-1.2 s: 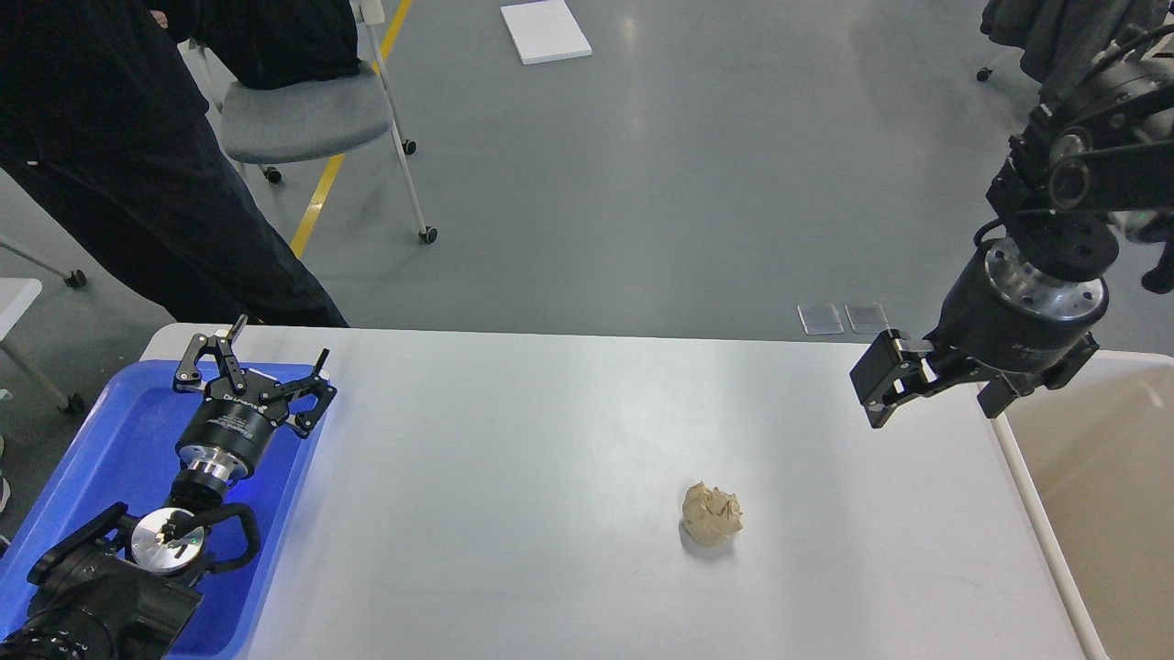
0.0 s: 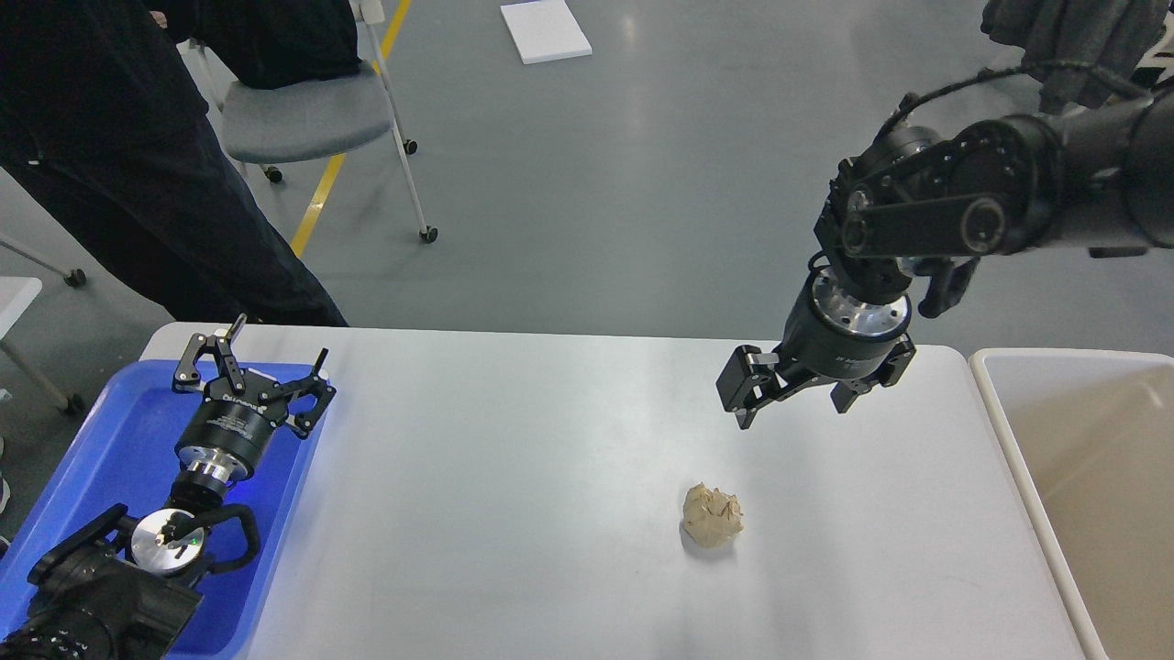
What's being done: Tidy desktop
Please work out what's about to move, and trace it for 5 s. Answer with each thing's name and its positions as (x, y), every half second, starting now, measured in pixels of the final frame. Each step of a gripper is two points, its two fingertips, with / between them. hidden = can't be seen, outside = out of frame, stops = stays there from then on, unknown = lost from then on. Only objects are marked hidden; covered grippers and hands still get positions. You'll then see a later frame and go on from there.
crumpled beige paper ball: (712, 515) (712, 515) (712, 515) (712, 515) (712, 515) (711, 517) (709, 520) (708, 526) (713, 536) (715, 517) (743, 481)
robot's right gripper: (734, 405)/(821, 395) (692, 442)/(769, 435) (686, 463)/(758, 463) (690, 472)/(760, 475) (674, 478)/(743, 485) (665, 485)/(733, 496) (665, 496)/(730, 510) (698, 515)/(698, 515) (700, 518)/(700, 518) (696, 499)/(696, 499) (723, 459)/(723, 459)

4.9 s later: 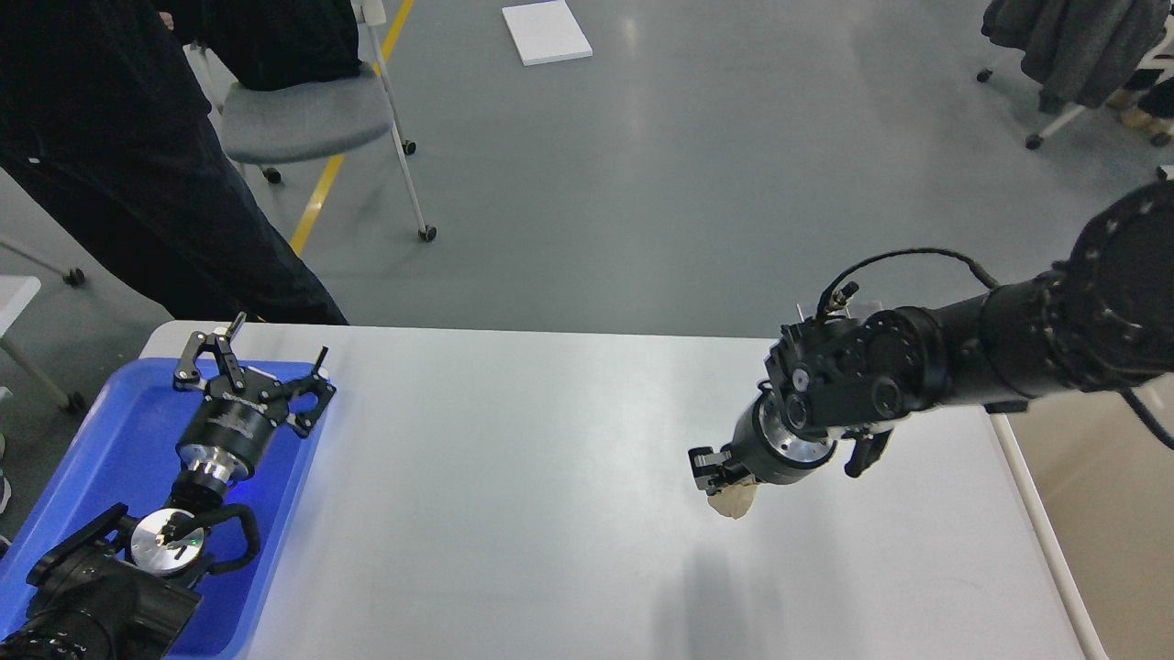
crumpled beige paper ball: (732, 491) (865, 394) (1021, 309) (1170, 268) hidden (1157, 448) (1137, 493) hidden hidden hidden hidden
robot's right gripper: (710, 473)/(710, 473) (803, 385)/(803, 385) (994, 272)/(994, 272) outside outside outside outside/(1143, 538) outside/(1144, 530) (1048, 361)/(1003, 418) (878, 272)/(834, 328) (773, 241)/(724, 297)

